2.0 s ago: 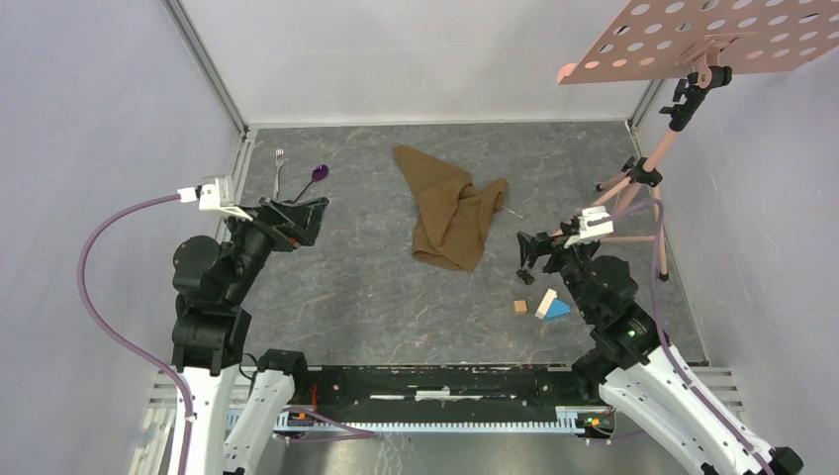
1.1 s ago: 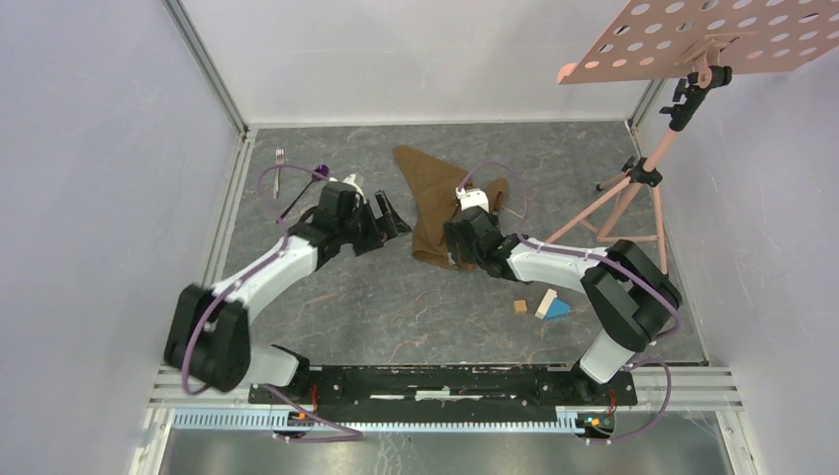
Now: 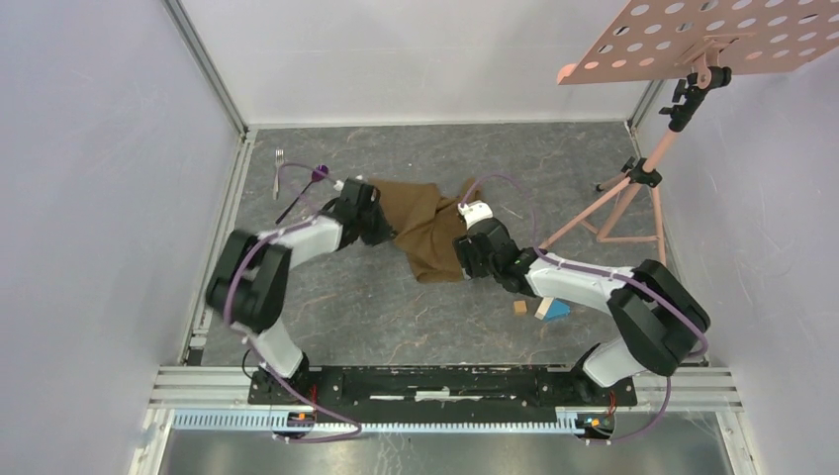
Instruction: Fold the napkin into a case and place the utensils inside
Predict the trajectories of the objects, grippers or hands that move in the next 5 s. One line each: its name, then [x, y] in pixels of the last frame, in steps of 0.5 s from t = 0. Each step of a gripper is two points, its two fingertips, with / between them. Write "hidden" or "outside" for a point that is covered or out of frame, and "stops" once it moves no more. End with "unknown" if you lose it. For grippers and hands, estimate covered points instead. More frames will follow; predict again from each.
brown cloth napkin: [426, 227] [412, 249] [409, 249] [409, 250] [408, 251] [408, 251] [408, 251] [410, 251] [409, 252] [409, 251] [408, 233]
robot's left gripper: [396, 234]/[396, 234] [359, 276]/[383, 262] [330, 281]/[358, 263] [320, 281]/[350, 261] [318, 288]/[345, 268] [319, 288]/[344, 269] [318, 287]/[343, 269] [322, 291]/[340, 278] [315, 282]/[332, 269] [315, 274]/[327, 265] [324, 261]/[324, 261]
robot's right gripper: [465, 262]/[486, 253] [463, 276]/[487, 272] [458, 266]/[479, 267] [465, 267]/[475, 267] [469, 256]/[480, 255] [471, 256]/[484, 255] [474, 258]/[480, 257] [477, 250]/[477, 250] [478, 253]/[478, 253] [478, 252]/[478, 252] [479, 245]/[479, 245]

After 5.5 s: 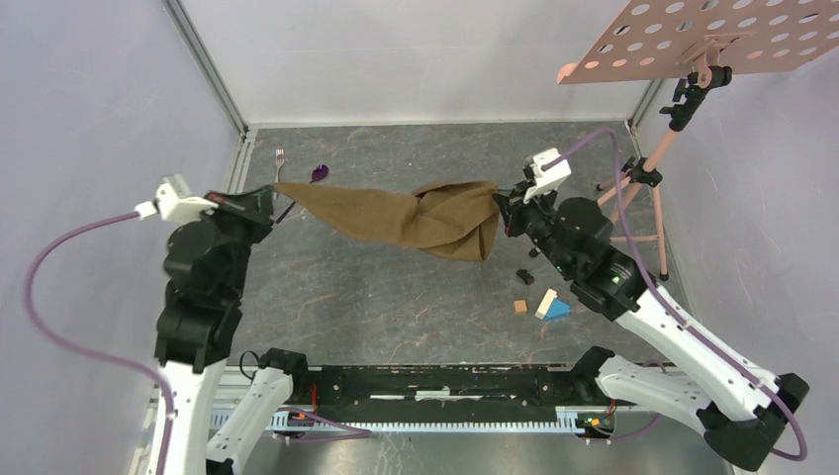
brown cloth napkin: [406, 217] [406, 231] [405, 246] [404, 260] [387, 259] [358, 246] [371, 255] [402, 270] [414, 276] [414, 273] [411, 252]
robot's left gripper: [270, 184]/[270, 184] [315, 241]/[315, 241] [322, 266]/[322, 266] [322, 264]/[322, 264] [320, 258]/[320, 258] [263, 175]/[263, 175] [189, 182]/[189, 182] [329, 144]/[329, 144] [326, 175]/[357, 160] [385, 242]/[409, 226] [376, 218]/[397, 198]
robot's right gripper: [495, 190]/[495, 190] [474, 261]/[494, 252] [471, 283]/[488, 282] [474, 282]/[485, 282] [485, 272]/[485, 272] [487, 190]/[487, 190] [523, 173]/[523, 173] [534, 179]/[534, 179] [461, 219]/[489, 205] [479, 252]/[505, 245] [468, 223]/[493, 217]

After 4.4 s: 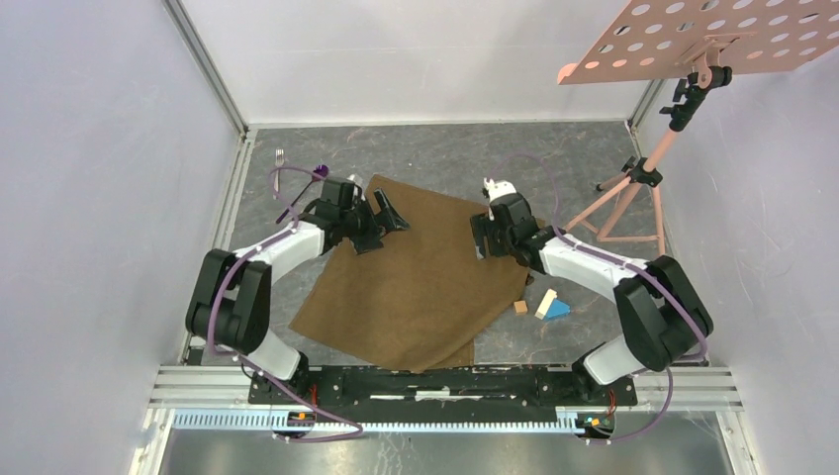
brown cloth napkin: [414, 276] [412, 254] [411, 245] [412, 245] stops
robot's left gripper: [383, 242]/[407, 226] [377, 227]/[398, 208] [379, 212]/[401, 192] [389, 227]/[413, 212] [382, 239]/[408, 224] [381, 238]/[407, 223] [377, 221]/[404, 204] [369, 225]/[396, 209] [344, 208]/[374, 195] [343, 233]/[373, 223] [347, 237]/[378, 230]
robot's right gripper: [477, 246]/[504, 239] [472, 235]/[498, 229] [455, 228]/[479, 218] [482, 303]/[482, 303] [485, 313]/[485, 313] [487, 310]/[501, 304] [484, 235]/[494, 232] [489, 227]/[506, 222] [471, 294]/[494, 291] [495, 333]/[513, 338] [493, 329]/[511, 336]

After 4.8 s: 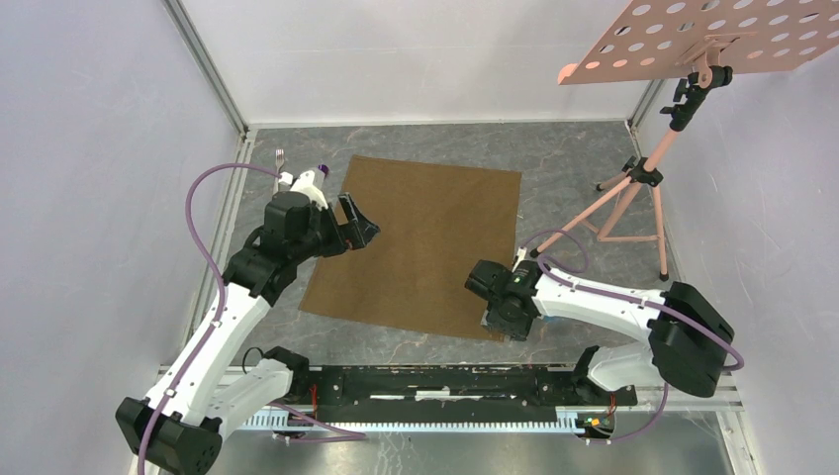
brown cloth napkin: [418, 248] [418, 248] [418, 248] [418, 247] [418, 245] [419, 242] [419, 230] [363, 248] [383, 259] [419, 254] [415, 237]
robot's left gripper: [346, 236]/[377, 228] [345, 241]/[376, 234] [326, 249]/[359, 238] [298, 306]/[313, 291] [296, 312]/[309, 297] [298, 312]/[309, 300] [306, 284]/[306, 284] [234, 218]/[234, 218] [242, 154]/[242, 154] [340, 165]/[340, 165] [335, 158]/[335, 158]
robot's right gripper: [493, 329]/[511, 336] [492, 331]/[509, 338] [495, 334]/[495, 335] [495, 330]/[495, 330] [489, 321]/[489, 321] [485, 320]/[485, 320] [500, 307]/[500, 307] [498, 239]/[498, 239] [520, 185]/[520, 185] [527, 176]/[527, 176] [501, 161]/[501, 161]

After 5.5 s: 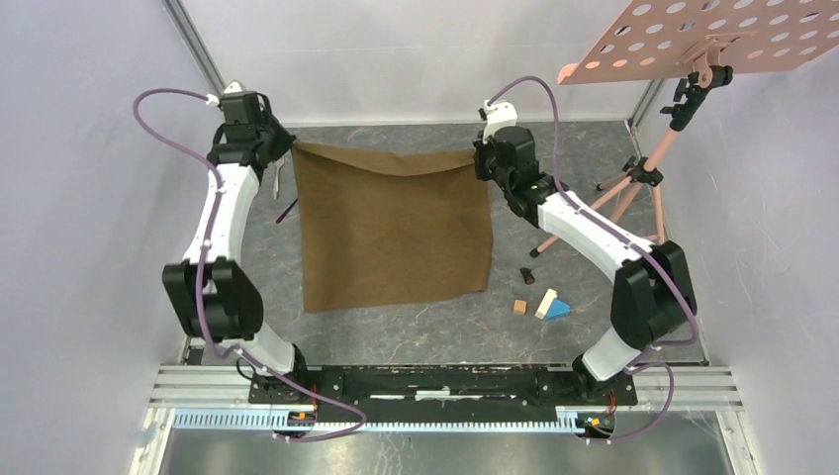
brown cloth napkin: [392, 226] [366, 201] [371, 219] [387, 236] [410, 226] [420, 223] [420, 227] stops
robot's left gripper: [293, 138]/[293, 138] [192, 153]/[192, 153] [187, 128]/[187, 128] [318, 140]/[318, 140] [335, 151]/[335, 151] [336, 223]/[336, 223] [330, 229]/[330, 229] [327, 233]/[327, 233] stops
robot's right gripper: [479, 153]/[479, 153] [517, 164]/[517, 164] [524, 156]/[524, 156] [511, 162]/[511, 162] [509, 172]/[509, 172] [501, 232]/[501, 232] [501, 252]/[501, 252] [498, 270]/[498, 270] [494, 275]/[494, 275] stops

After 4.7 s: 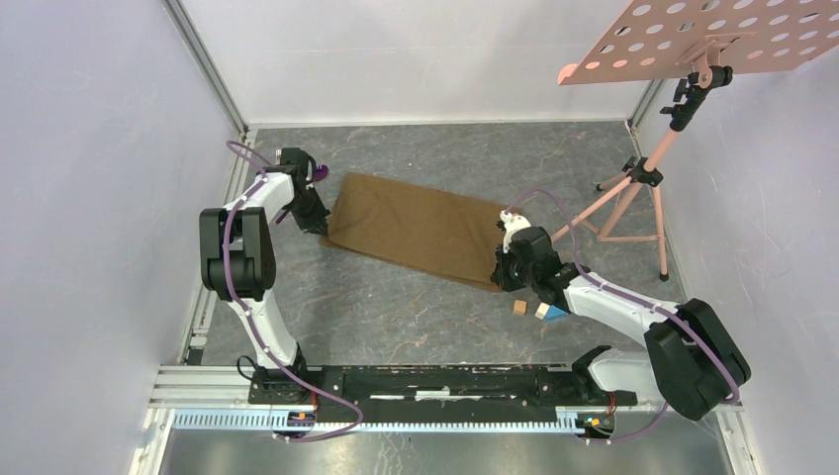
robot's left gripper: [326, 233]/[326, 233] [327, 236]/[327, 236] [325, 236]/[325, 236] [320, 238]/[324, 236] [331, 226]/[342, 220] [333, 216]/[351, 206] [357, 183]/[369, 171] [357, 177]/[372, 165] [364, 171]/[380, 158] [355, 178]/[381, 165] [367, 226]/[392, 214]
robot's right gripper: [493, 277]/[493, 277] [494, 281]/[494, 281] [490, 282]/[490, 282] [489, 289]/[496, 287] [480, 277]/[492, 273] [480, 265]/[499, 259] [497, 228]/[503, 226] [504, 224]/[511, 222] [496, 214]/[503, 213] [484, 217]/[503, 212] [463, 263]/[469, 261]

